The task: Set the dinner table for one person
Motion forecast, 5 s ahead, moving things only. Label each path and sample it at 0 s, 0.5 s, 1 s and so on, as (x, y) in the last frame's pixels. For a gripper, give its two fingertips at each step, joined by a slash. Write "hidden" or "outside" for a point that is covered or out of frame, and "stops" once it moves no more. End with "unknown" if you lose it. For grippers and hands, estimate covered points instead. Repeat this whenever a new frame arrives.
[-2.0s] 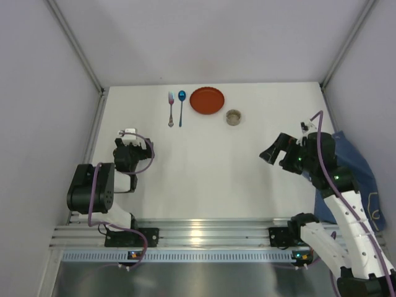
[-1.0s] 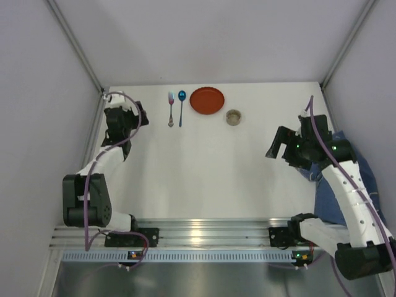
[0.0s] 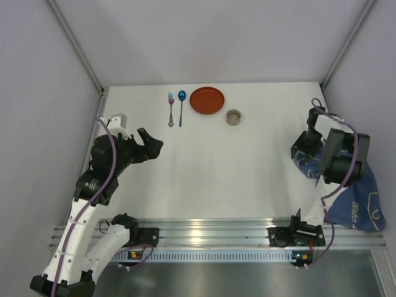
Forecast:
blue fish-print placemat: (344, 181) (323, 183) (281, 172) (254, 163) (254, 163) (254, 163) (254, 163) (237, 170) (223, 174) stops
robot's left gripper: (142, 146)/(162, 142) (144, 148)/(163, 144) (149, 145)/(168, 141) (153, 146)/(173, 142) (180, 163)/(201, 164) (193, 178)/(212, 180) (209, 178)/(209, 178) (174, 178)/(174, 178) (155, 163)/(176, 162) (146, 139)/(167, 134) (141, 141)/(162, 137)
robot's right gripper: (293, 159)/(301, 163) (267, 164)/(267, 164) (213, 144)/(213, 144) (189, 112)/(191, 129) (212, 101)/(214, 118) (242, 132)/(246, 148) (243, 137)/(247, 152) (241, 136)/(246, 152) (243, 128)/(253, 144) (256, 103)/(271, 117) (249, 93)/(262, 104)

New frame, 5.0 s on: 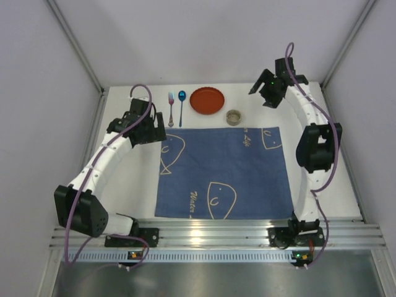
small beige cup: (233, 117) (233, 117) (233, 118) (261, 106) (265, 151) stops
red plate: (207, 100) (207, 100) (207, 100) (207, 100) (207, 100) (207, 100) (207, 100) (207, 100) (207, 100) (213, 96) (213, 112)
robot's left gripper: (141, 141)/(162, 137) (137, 146)/(159, 141) (140, 134)/(162, 130) (147, 122)/(166, 119) (155, 124)/(172, 121) (153, 127)/(170, 121) (182, 101)/(196, 92) (189, 113)/(202, 104) (195, 111)/(201, 107) (200, 106)/(200, 106) (190, 98)/(190, 98)
robot's right gripper: (249, 94)/(262, 104) (234, 112)/(244, 117) (239, 121)/(239, 121) (263, 109)/(263, 109) (272, 156)/(272, 156) (265, 147)/(280, 154) (269, 141)/(284, 148) (280, 149)/(295, 157) stops

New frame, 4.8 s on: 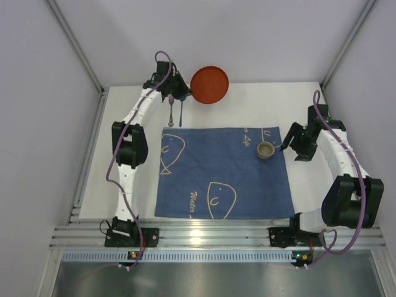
red plate: (209, 85) (218, 141) (218, 167) (218, 172) stops
blue spoon: (181, 108) (181, 108) (181, 108) (181, 108) (181, 108) (181, 108) (179, 107) (172, 104) (189, 93) (205, 97) (213, 106)
robot's left gripper: (193, 93)/(193, 93) (197, 140)/(197, 140) (197, 165)/(204, 165) (183, 126)/(200, 123) (176, 112)/(190, 110) (175, 110)/(188, 110) (181, 110)/(182, 110) (172, 107)/(172, 107) (182, 90)/(182, 90) (207, 100)/(207, 100) (213, 104)/(213, 104)
robot's right gripper: (281, 150)/(295, 158) (280, 149)/(294, 158) (279, 151)/(293, 159) (279, 157)/(292, 165) (277, 163)/(291, 171) (276, 162)/(290, 170) (276, 162)/(291, 169) (278, 148)/(292, 155) (238, 118)/(250, 125) (205, 122)/(214, 125) (209, 121)/(209, 121)

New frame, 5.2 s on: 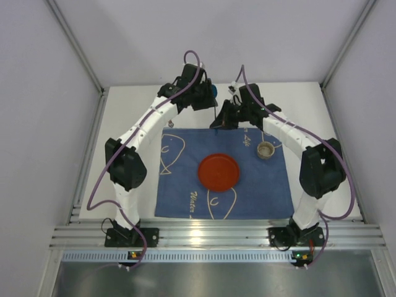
blue spoon: (215, 108) (234, 140) (252, 170) (254, 179) stops
iridescent fork: (166, 111) hidden hidden hidden (166, 111) (166, 111) (166, 111) (167, 110) (169, 112) (179, 145) (183, 172)
robot's left gripper: (208, 106)/(217, 104) (175, 128)/(194, 123) (172, 128)/(191, 123) (175, 132)/(193, 127) (166, 126)/(184, 121) (160, 110)/(178, 107) (165, 110)/(176, 108) (166, 108)/(167, 108) (169, 100)/(169, 100) (179, 139)/(179, 139) (185, 171)/(185, 171)
robot's right gripper: (211, 126)/(211, 126) (240, 164)/(240, 164) (250, 187)/(250, 187) (249, 193)/(254, 196) (254, 181)/(264, 184) (259, 182)/(269, 184) (264, 186)/(272, 187) (264, 186)/(272, 187) (258, 162)/(266, 163) (241, 134)/(255, 137) (236, 135)/(255, 140)

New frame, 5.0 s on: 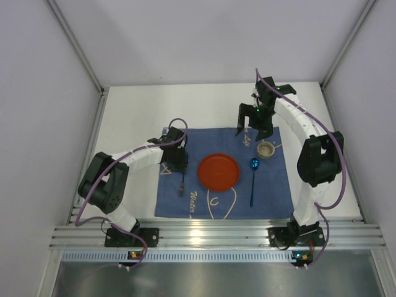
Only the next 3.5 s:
robot's left gripper: (185, 172)/(185, 172) (174, 156)/(193, 154) (130, 139)/(150, 137) (130, 150)/(148, 148) (130, 145)/(149, 143) stops
robot's right gripper: (236, 135)/(255, 140) (234, 135)/(253, 139) (252, 106)/(274, 107) (280, 126)/(306, 123) (263, 125)/(286, 123) (263, 128)/(285, 128) (272, 131)/(295, 132) (269, 131)/(293, 133)

